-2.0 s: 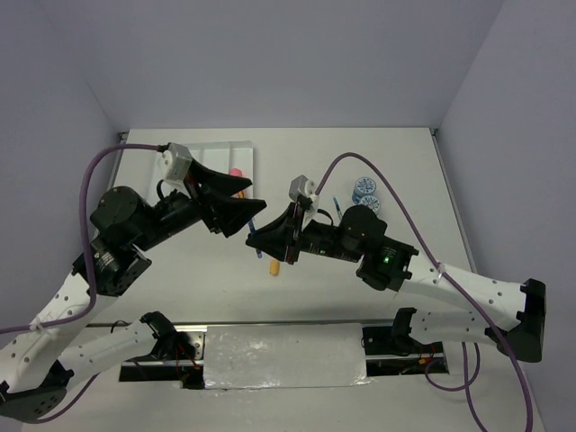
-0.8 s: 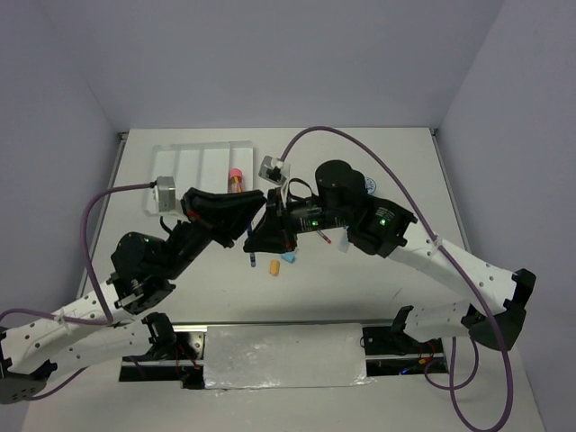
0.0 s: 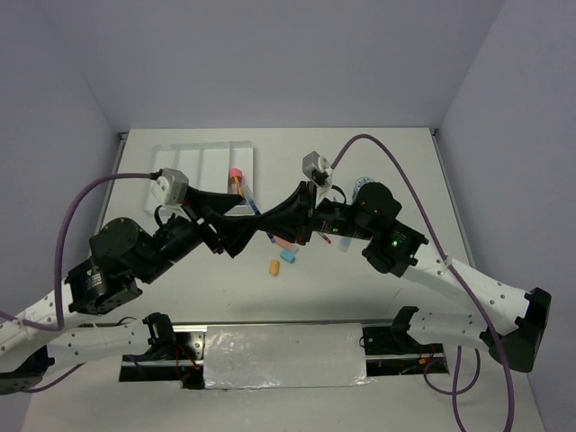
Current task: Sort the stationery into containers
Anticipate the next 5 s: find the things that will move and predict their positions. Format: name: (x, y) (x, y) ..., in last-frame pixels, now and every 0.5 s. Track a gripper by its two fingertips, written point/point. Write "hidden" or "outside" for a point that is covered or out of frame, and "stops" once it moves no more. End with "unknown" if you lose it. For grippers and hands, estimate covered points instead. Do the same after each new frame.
dark blue pen: (258, 213) (262, 220) (263, 225) (261, 225) (249, 219) (224, 184) (209, 167) (218, 179) (213, 180) hidden (213, 180)
robot's left gripper: (242, 197)/(264, 216) (236, 186)/(258, 210) (263, 201)/(266, 206) (267, 203)/(270, 206) (221, 174)/(254, 177) (151, 209)/(188, 199) (175, 222)/(215, 222) (149, 228)/(187, 224) (186, 220)/(223, 216) (219, 205)/(253, 200) (190, 229)/(224, 230)
robot's right gripper: (254, 222)/(255, 218) (259, 229)/(260, 226) (259, 233)/(259, 229) (260, 228)/(260, 225) (251, 235)/(252, 232) (223, 185)/(225, 185) (209, 172)/(212, 173) (207, 172)/(224, 176) (263, 167)/(282, 162) (307, 223)/(323, 216) (312, 228)/(324, 221)

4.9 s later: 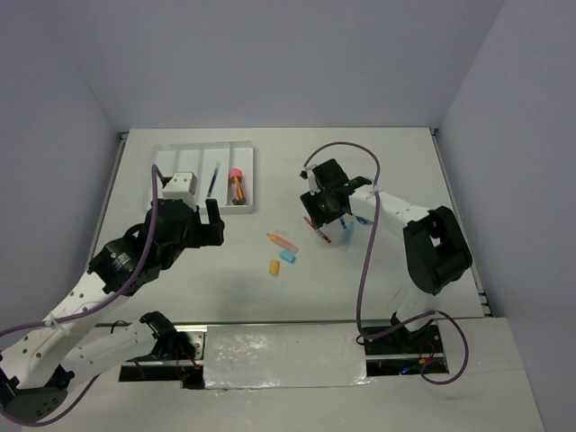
red pen: (317, 229) (317, 229) (329, 212) (352, 207) (369, 221) (366, 228) (364, 231) (362, 233) (357, 232) (296, 257) (269, 254)
clear pen cap: hidden hidden hidden (315, 211) hidden hidden hidden hidden hidden (272, 193) (252, 199)
robot's left gripper: (189, 222)/(224, 223) (193, 232)/(227, 235) (196, 232)/(230, 236) (255, 194)/(281, 211) (312, 187)/(320, 213) (316, 197)/(319, 216) (315, 203)/(317, 220) (317, 209)/(318, 214) (306, 204)/(308, 209) (274, 177)/(278, 177) (244, 198)/(247, 197)
robot's right gripper: (314, 225)/(327, 218) (312, 235)/(323, 228) (315, 232)/(315, 232) (358, 199)/(358, 199) (372, 220)/(372, 220) (365, 227)/(365, 227) (361, 229)/(361, 229) (361, 230)/(361, 230) (358, 231)/(358, 231) (295, 254)/(295, 254) (267, 256)/(267, 256)

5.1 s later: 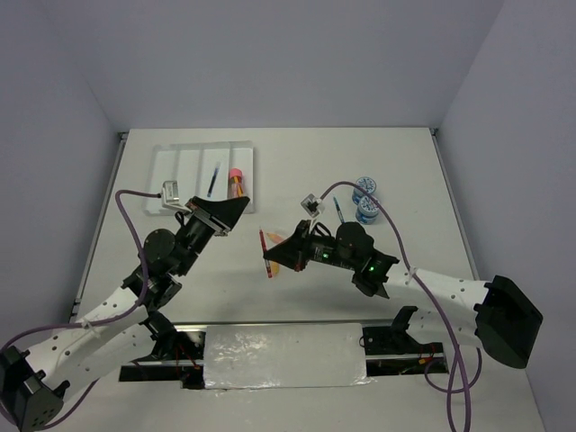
red pen: (265, 253) (261, 244) (262, 246) (263, 245) (264, 244) (265, 244) (264, 242) (264, 238) (263, 235) (260, 230) (259, 228)
clear pen cap: (248, 200) (252, 204) (256, 210) (258, 212) (259, 212) (259, 212) (259, 210) (260, 208) (258, 207) stops
robot's left gripper: (244, 198)/(247, 197) (247, 202)/(249, 200) (251, 204)/(253, 203) (253, 206)/(256, 205) (254, 206)/(257, 205) (254, 205)/(257, 204) (254, 205)/(257, 204) (257, 203)/(260, 203) (256, 205)/(259, 205) (254, 201)/(257, 202) (258, 208)/(265, 216)
robot's right gripper: (265, 253)/(265, 253) (260, 243)/(260, 243) (263, 246)/(263, 246) (264, 245)/(264, 245) (265, 245)/(265, 245) (264, 244)/(264, 244) (264, 243)/(264, 243) (263, 236)/(263, 236) (263, 235)/(263, 235) (260, 230)/(260, 230) (259, 231)/(259, 231)

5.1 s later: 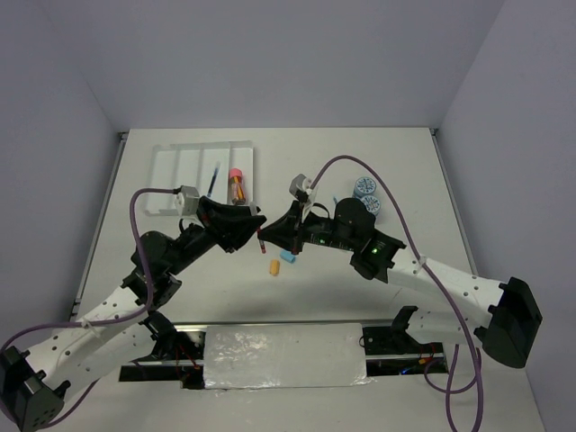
red pen: (258, 228) (258, 229) (260, 233) (262, 237) (263, 239) (266, 227) (267, 224) (267, 223) (266, 221) (266, 221) (262, 225)
clear pen cap: (254, 210) (252, 212) (255, 217) (257, 222) (259, 225) (261, 210) (262, 207) (262, 206) (262, 204) (260, 203) (256, 208)
robot's left gripper: (259, 208)/(265, 217) (259, 213)/(265, 224) (266, 221)/(268, 225) (270, 230)/(271, 235) (272, 237)/(273, 245) (263, 203)/(277, 231) (258, 187)/(273, 207) (264, 191)/(270, 198) (267, 194)/(270, 198) (267, 191)/(269, 195) (257, 191)/(262, 195)
robot's right gripper: (259, 231)/(259, 231) (260, 232)/(260, 232) (260, 232)/(260, 232) (258, 244)/(260, 234) (258, 250)/(257, 249) (260, 234)/(260, 231) (263, 233)/(264, 230) (262, 232)/(263, 229) (261, 229)/(262, 227) (258, 223)/(259, 220) (254, 233)/(255, 230)

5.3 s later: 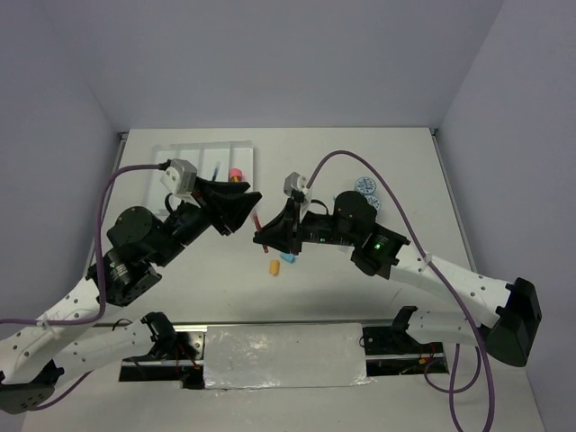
red pen: (259, 228) (264, 226) (266, 226) (266, 224) (264, 222) (263, 224) (263, 227) (257, 231) (234, 201) (220, 170) (219, 173)
robot's left gripper: (248, 184)/(261, 193) (263, 192)/(274, 202) (266, 194)/(277, 204) (263, 198)/(278, 211) (258, 196)/(277, 214) (258, 195)/(272, 207) (269, 205)/(271, 207) (256, 209)/(258, 210) (233, 172)/(237, 172) (223, 146)/(225, 146) (209, 155)/(230, 157)
robot's right gripper: (253, 237)/(254, 233) (258, 233)/(260, 230) (260, 235)/(262, 232) (258, 230)/(259, 227) (258, 230)/(259, 227) (256, 233)/(258, 230) (259, 232)/(261, 228) (253, 240)/(256, 232) (287, 219)/(308, 203) (310, 237)/(332, 223) (310, 241)/(332, 227)

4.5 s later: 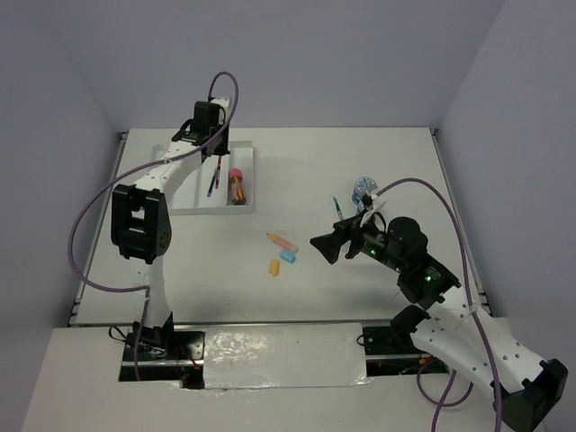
red pen: (220, 168) (219, 173) (218, 178) (217, 183) stops
light blue pen: (339, 212) (339, 212) (339, 212) (339, 212) (339, 212) (343, 212) (350, 212) (356, 212) stops
robot's left gripper: (222, 148)/(225, 148) (208, 155)/(231, 156) (180, 164)/(210, 152) (177, 220)/(208, 213) (178, 224)/(210, 220) (187, 220)/(217, 215) (258, 177)/(283, 189) (277, 205)/(285, 222) (282, 216)/(287, 231) stops
robot's right gripper: (311, 238)/(332, 224) (310, 241)/(331, 227) (312, 210)/(337, 206) (331, 204)/(349, 200) (334, 211)/(342, 210) (334, 212)/(334, 212) (345, 180)/(345, 180) (356, 208)/(356, 208) (356, 209)/(356, 209) (354, 211)/(354, 211) (352, 212)/(352, 212)

